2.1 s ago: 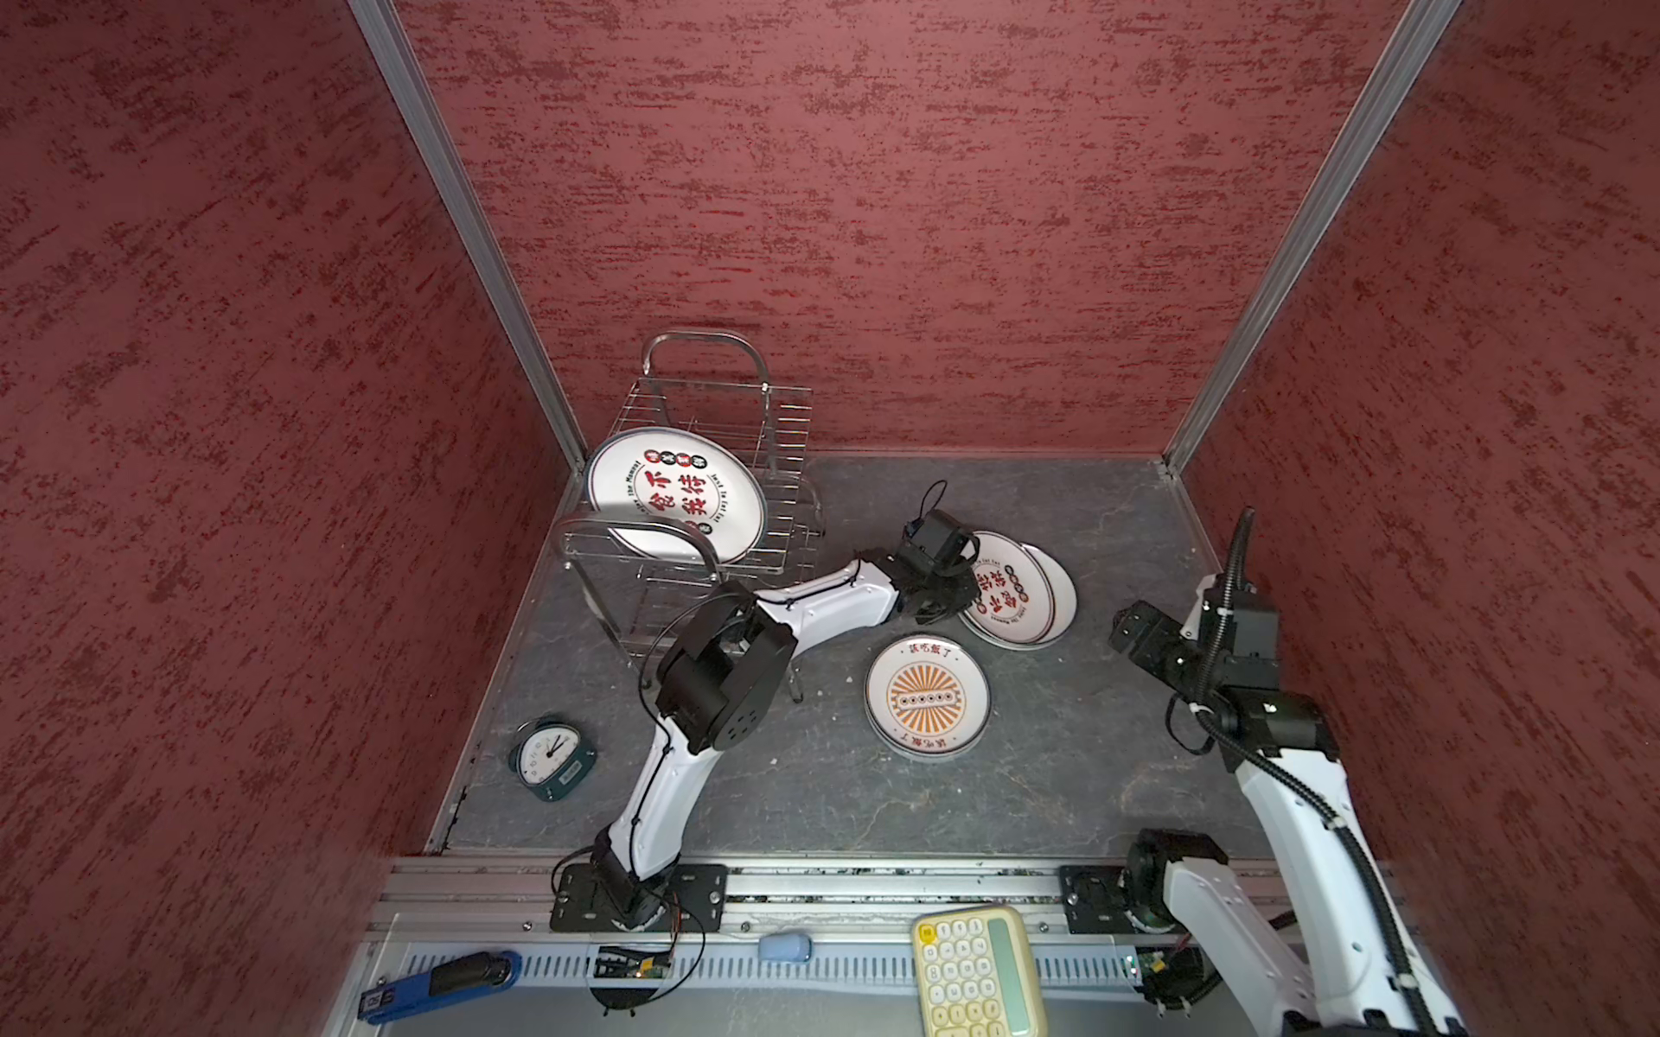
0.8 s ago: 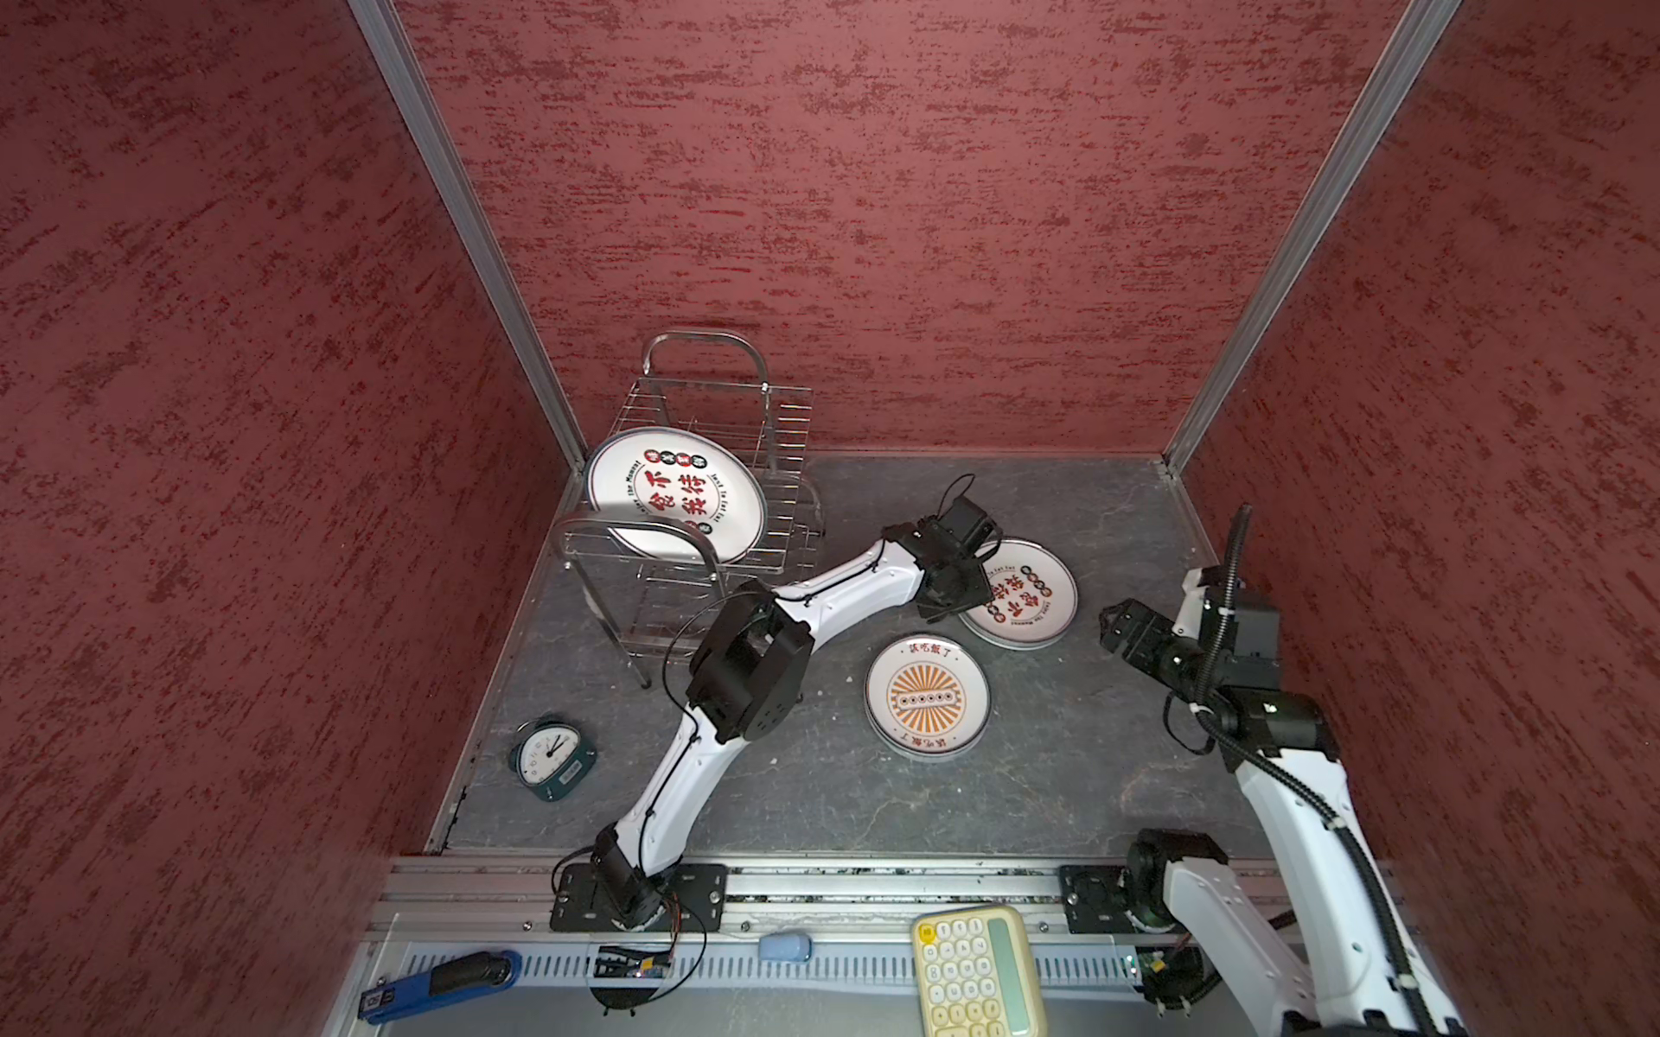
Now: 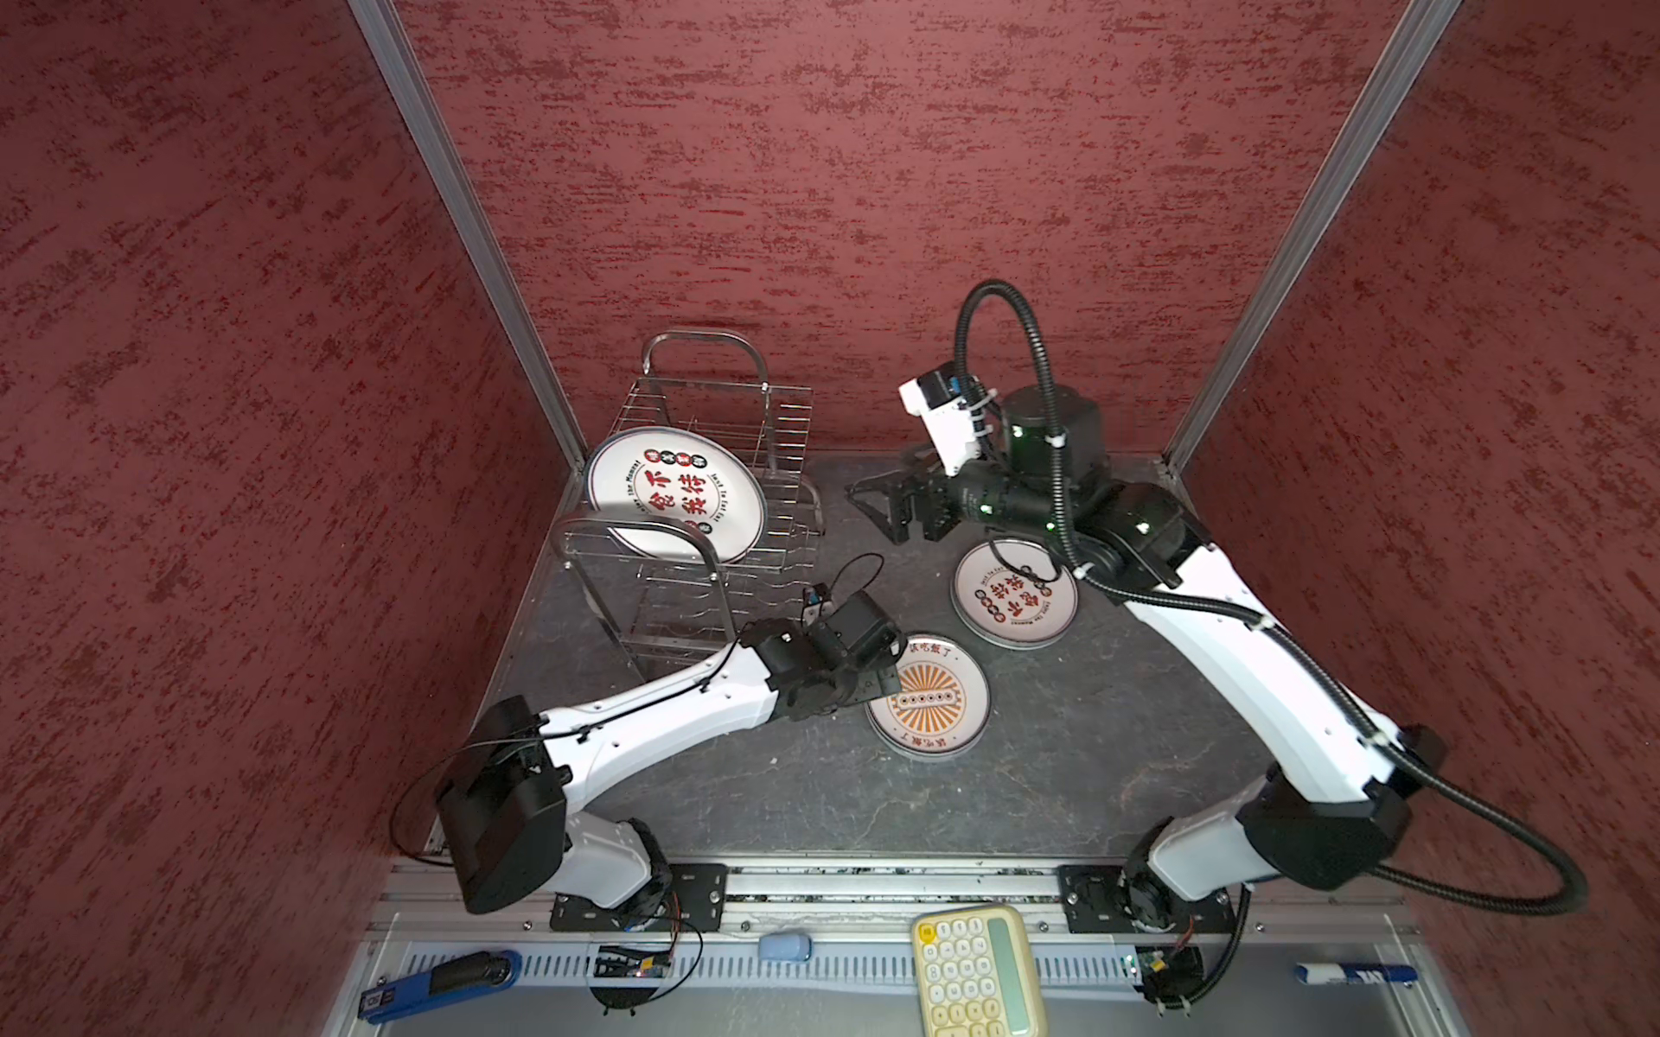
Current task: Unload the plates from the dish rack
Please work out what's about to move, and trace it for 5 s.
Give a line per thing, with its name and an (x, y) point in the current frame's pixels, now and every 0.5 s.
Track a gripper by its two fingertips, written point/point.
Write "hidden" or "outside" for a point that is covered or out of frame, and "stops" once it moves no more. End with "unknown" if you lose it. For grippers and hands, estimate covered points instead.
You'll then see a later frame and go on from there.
white plate with red characters: (677, 495) (676, 496) (675, 497) (674, 498) (672, 500) (682, 471) (764, 412) (958, 410) (1076, 523) (1056, 573) (1027, 576)
robot's left gripper: (821, 690)/(887, 672) (784, 713)/(850, 689) (764, 730)/(829, 704) (758, 737)/(823, 711) (761, 737)/(826, 711) (764, 738)/(828, 711) (768, 737)/(832, 711) (821, 708)/(887, 694) (897, 659)/(961, 651) (923, 622)/(974, 611) (946, 598)/(977, 590)
robot's right gripper: (849, 491)/(902, 456) (735, 486)/(779, 446) (721, 501)/(743, 477) (711, 513)/(721, 500) (718, 512)/(722, 507) (731, 506)/(736, 500) (751, 446)/(756, 441) (1041, 416)/(1048, 416) (1094, 568)/(1099, 570) (1066, 606)/(1070, 608) (1034, 608)/(1037, 612)

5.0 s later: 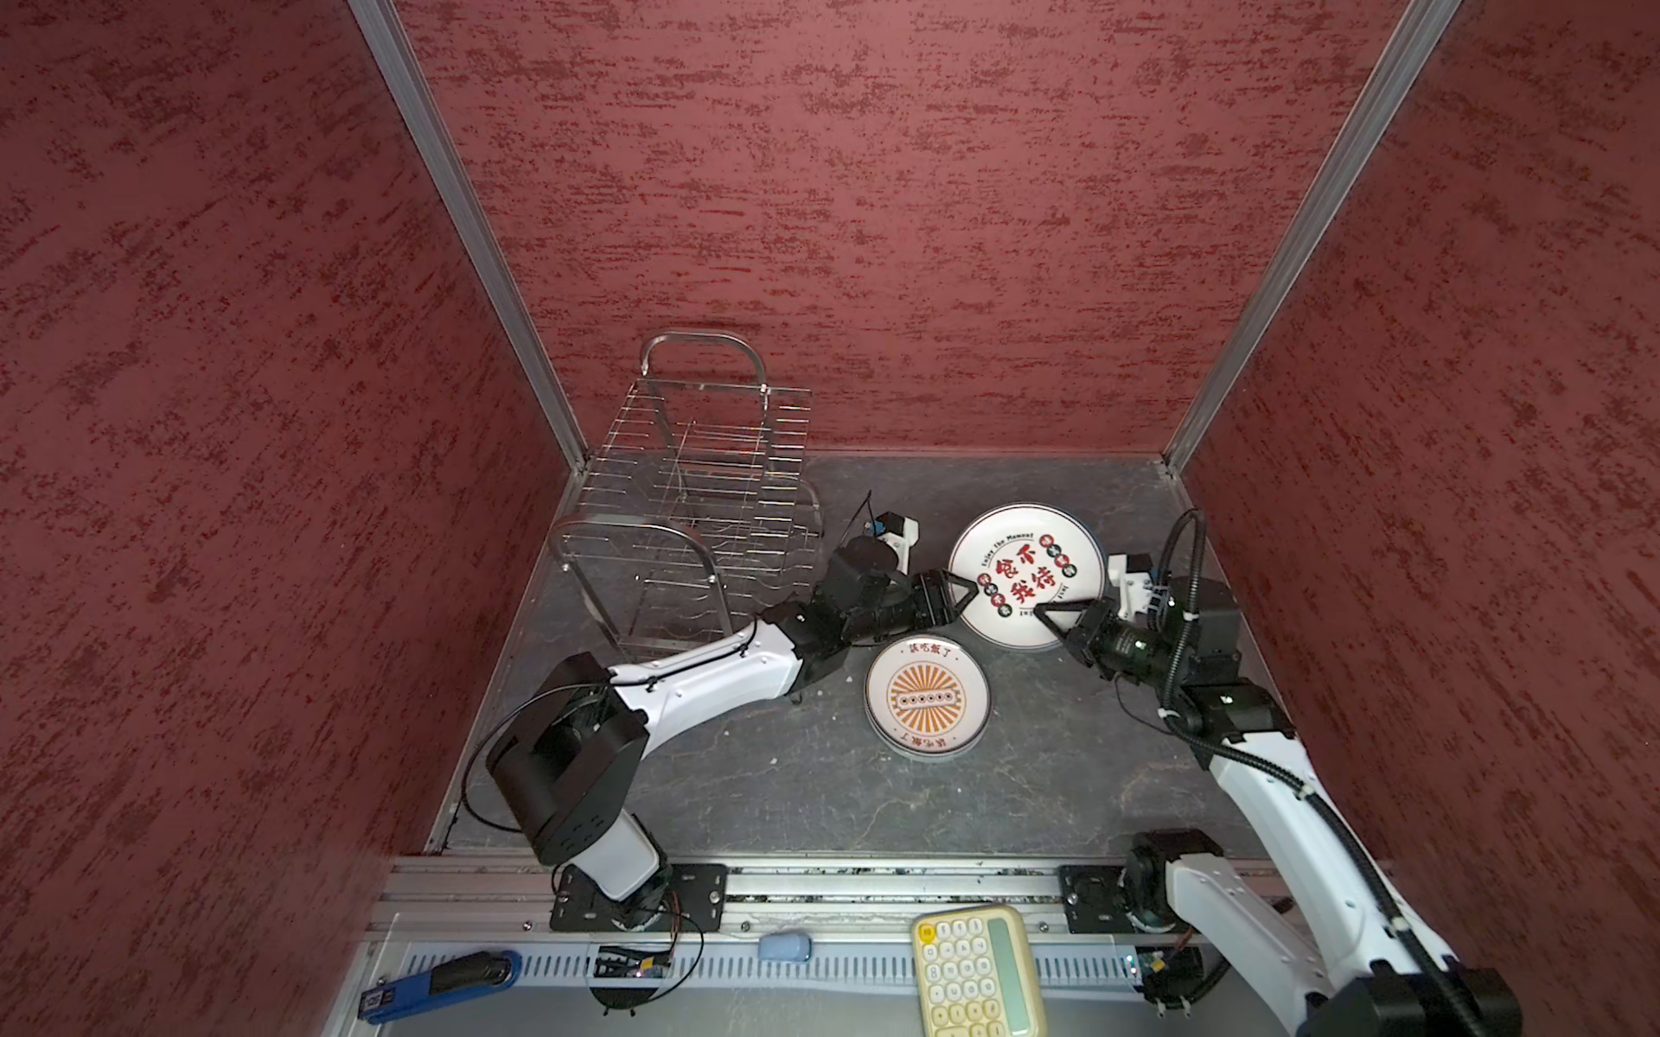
robot's left gripper: (946, 598)/(977, 590) (975, 593)/(980, 591) (972, 600)/(975, 598) (980, 595)/(984, 594) (973, 585)/(976, 584) (969, 591)/(973, 589) (963, 597)/(978, 590) (960, 600)/(987, 588) (943, 611)/(989, 597) (908, 647)/(978, 646) (743, 721)/(817, 702)
robot's right gripper: (1034, 608)/(1037, 612) (1031, 605)/(1032, 608) (1030, 591)/(1047, 622) (1092, 599)/(1145, 637) (1116, 603)/(1174, 642) (1113, 604)/(1172, 642) (1102, 611)/(1160, 645) (1101, 614)/(1160, 647) (1104, 614)/(1164, 647) (1124, 575)/(1181, 611) (1133, 565)/(1192, 603)

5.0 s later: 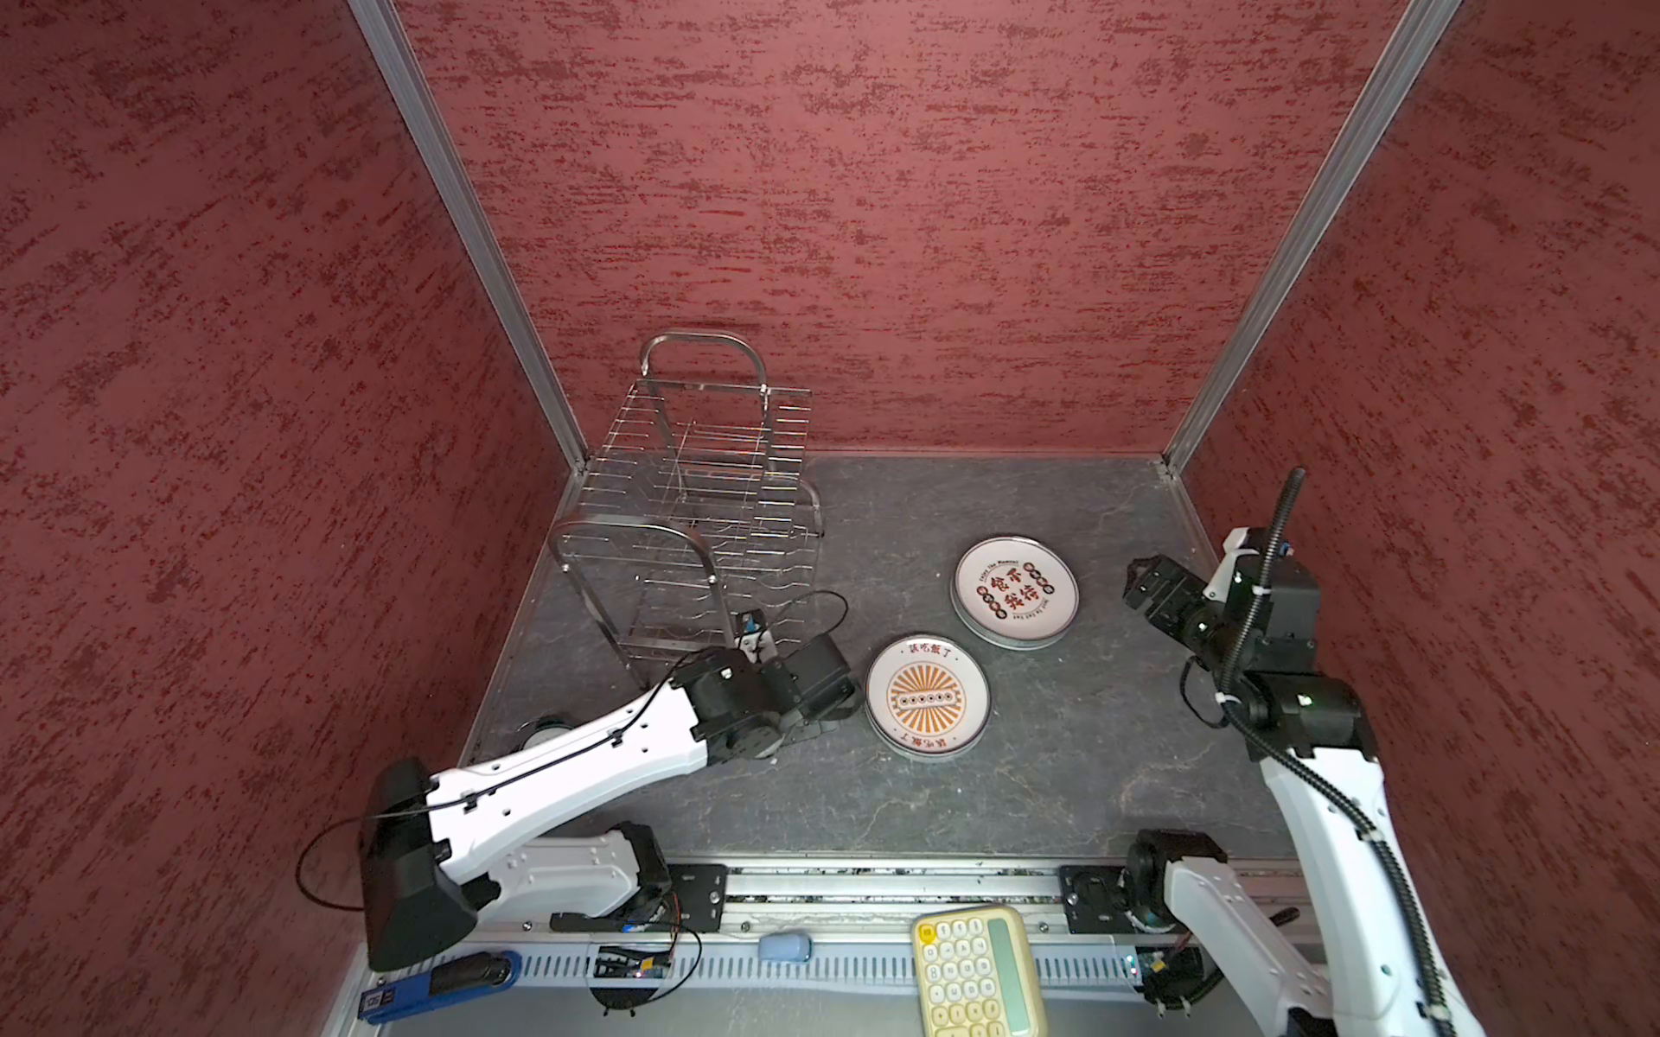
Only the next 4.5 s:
wire dish rack: (695, 518) (695, 516) (695, 506) (696, 493) (699, 475) (702, 457) stops
robot's left gripper: (743, 721)/(817, 702) (668, 725)/(739, 693) (667, 685)/(739, 664) (658, 646)/(728, 629) (673, 597)/(739, 590) (659, 587)/(724, 585) (660, 578)/(722, 578) stops
robot's right gripper: (1133, 565)/(1192, 603) (1126, 574)/(1189, 607) (1032, 585)/(1098, 588) (1041, 568)/(1110, 571) (1060, 552)/(1129, 555) (1071, 560)/(1138, 566) (1081, 564)/(1147, 574) stops

